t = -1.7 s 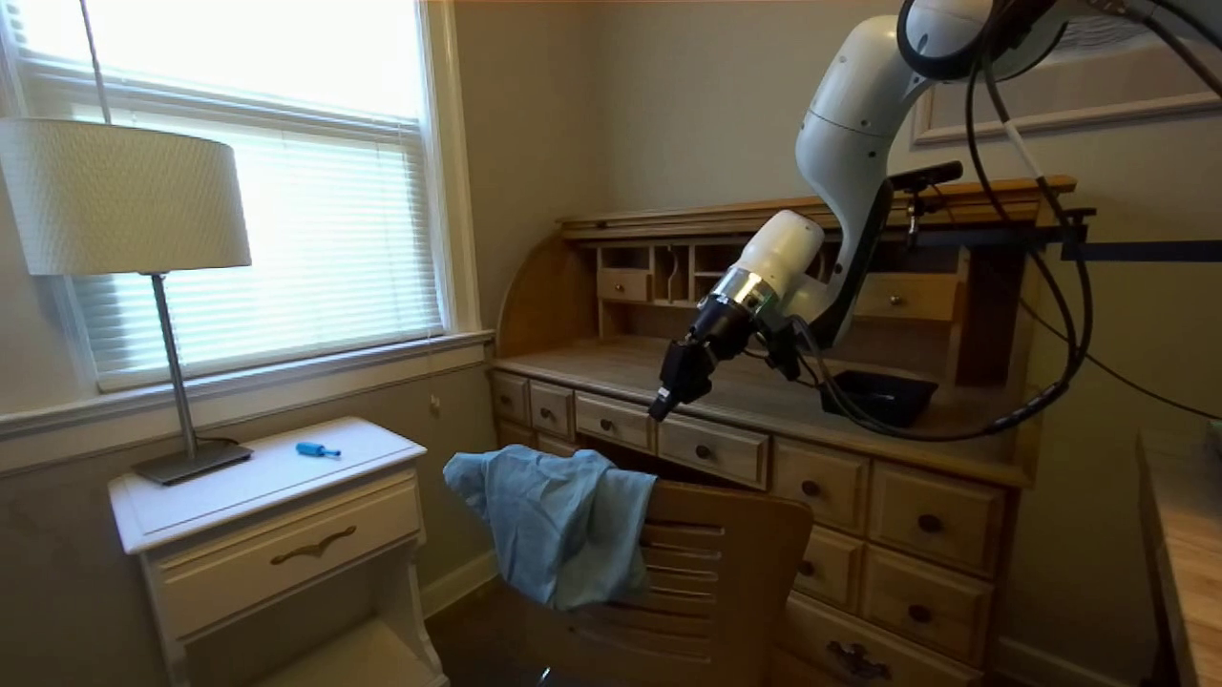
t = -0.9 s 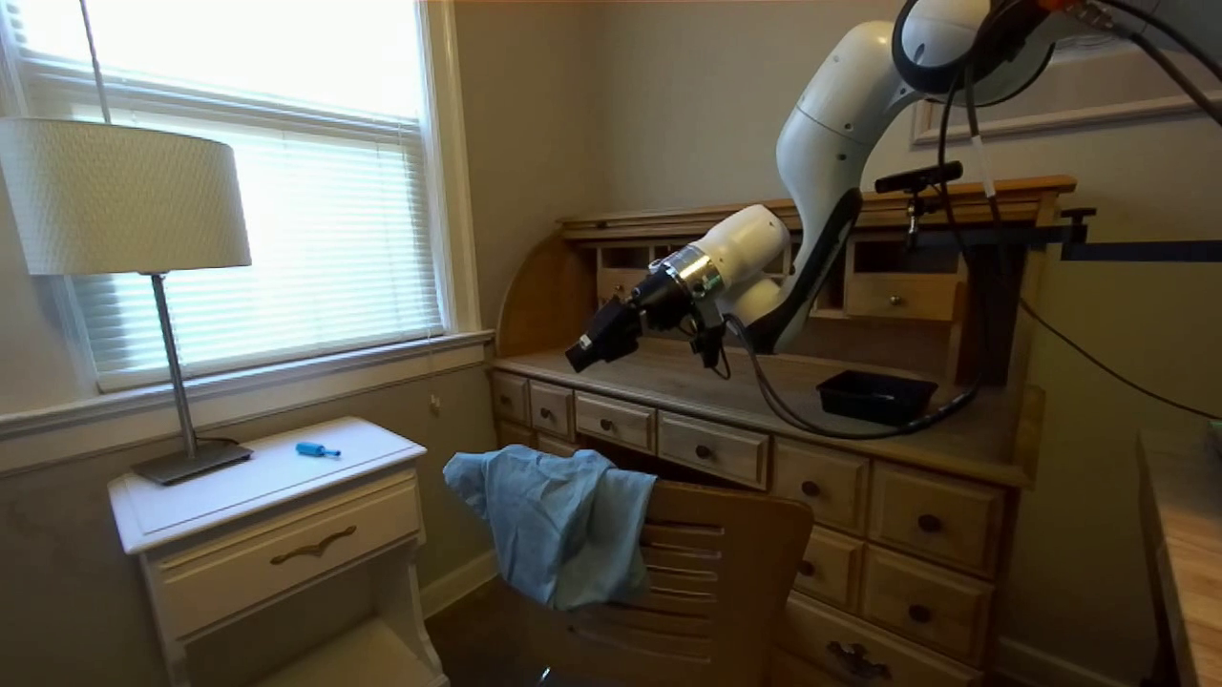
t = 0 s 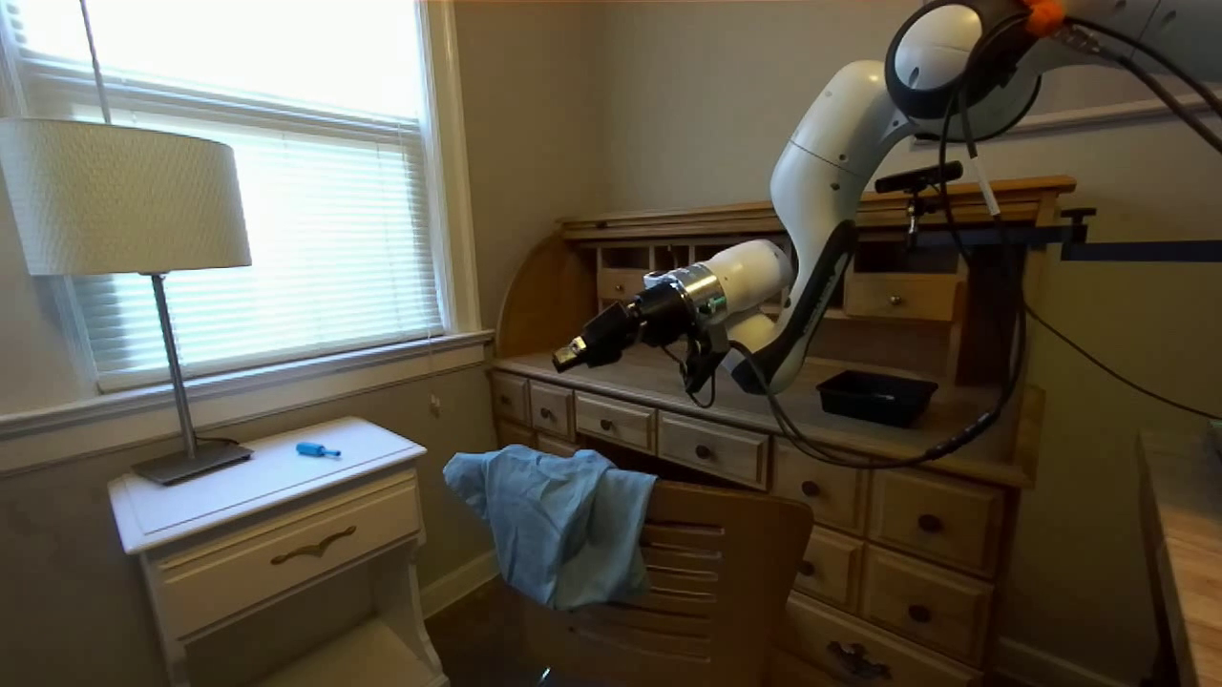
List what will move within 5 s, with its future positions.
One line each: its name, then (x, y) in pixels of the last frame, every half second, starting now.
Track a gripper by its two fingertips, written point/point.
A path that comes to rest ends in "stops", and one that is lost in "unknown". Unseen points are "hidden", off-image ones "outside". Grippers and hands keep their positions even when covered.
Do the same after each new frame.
light blue shirt: (556, 519) (556, 519) (556, 519) (556, 519) (556, 519) (556, 519) (556, 519) (554, 512) (534, 461) (535, 446) (627, 474)
gripper: (558, 368)/(559, 362) (594, 421)/(595, 397) (624, 426)/(614, 403) (596, 437)/(586, 414) (581, 459)/(571, 433) (578, 472)/(571, 452) (572, 465)/(570, 459) (561, 444)/(561, 444) (561, 376)/(561, 376) (587, 352)/(587, 352) (627, 341)/(626, 341)

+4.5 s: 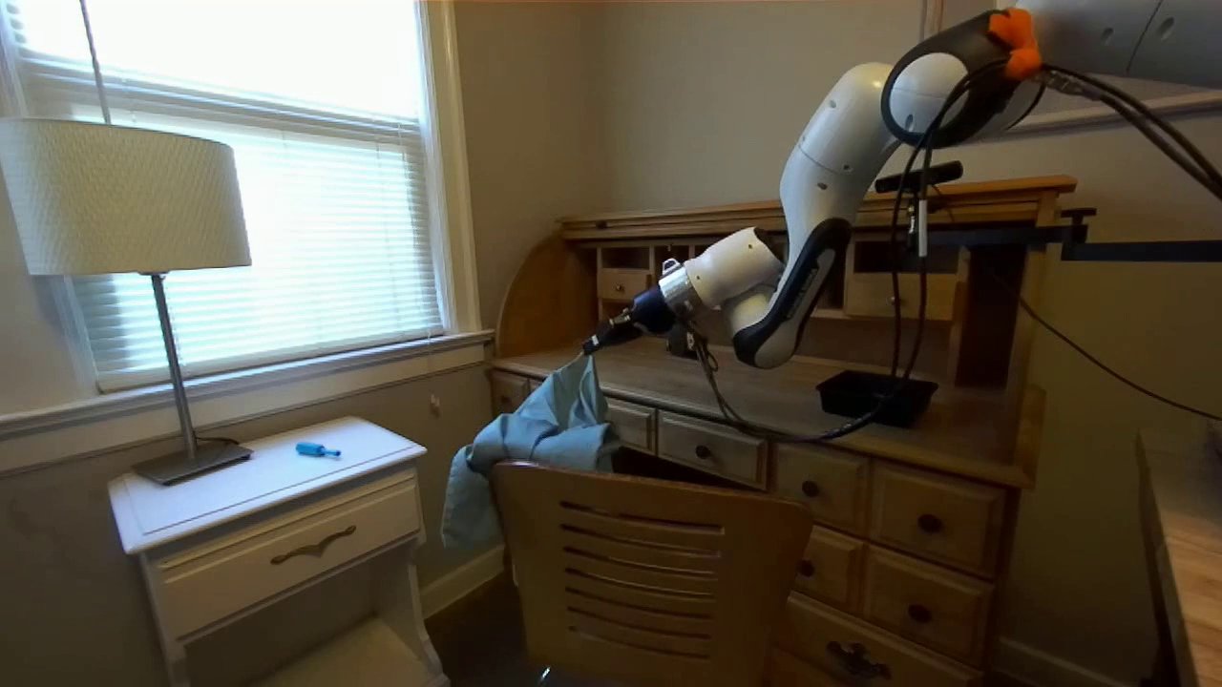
light blue shirt: (529, 445) (621, 472) (714, 499) (800, 525) (792, 521) (784, 460) (791, 383) (807, 353) (823, 323) (833, 308) (822, 323)
gripper: (584, 352)/(584, 352) (624, 341)/(623, 341) (701, 357)/(701, 357) (767, 361)/(767, 361) (770, 364)/(770, 364) (796, 303)/(795, 303) (813, 223)/(812, 223) (805, 202)/(805, 202) (840, 155)/(840, 155) (836, 159)/(836, 160) (834, 170)/(832, 172)

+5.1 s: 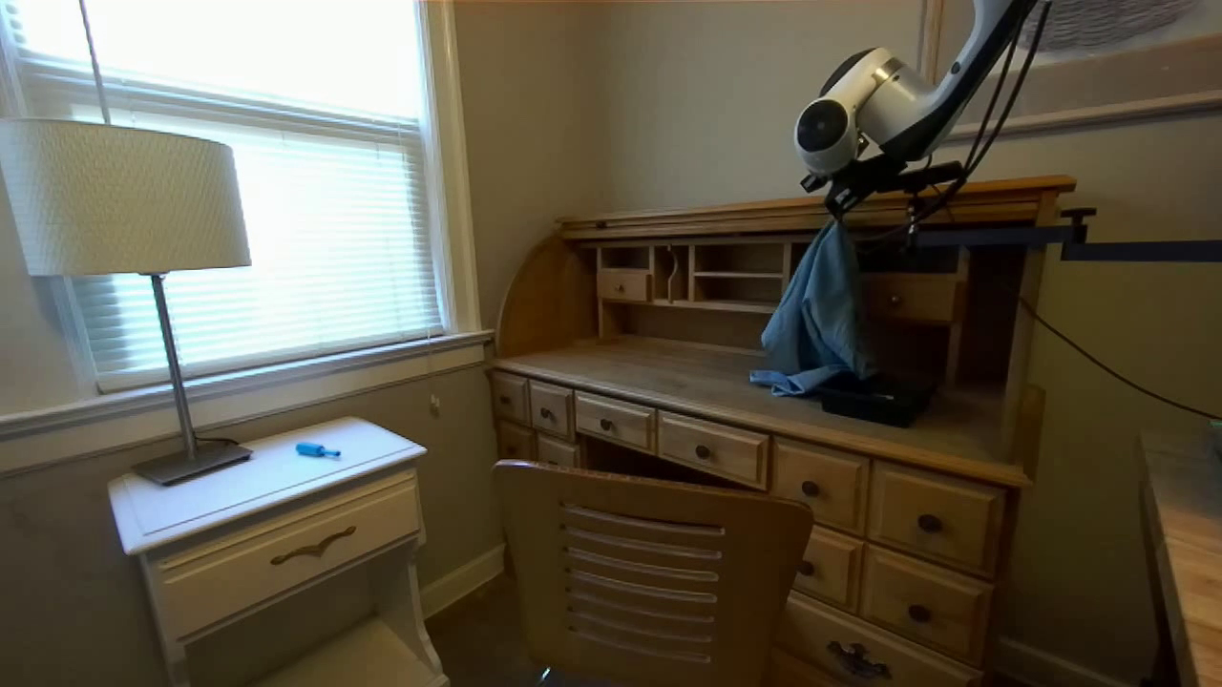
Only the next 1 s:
light blue shirt: (817, 326) (794, 369) (792, 372)
gripper: (838, 169)/(830, 176) (841, 169)/(812, 188) (806, 165)/(766, 181)

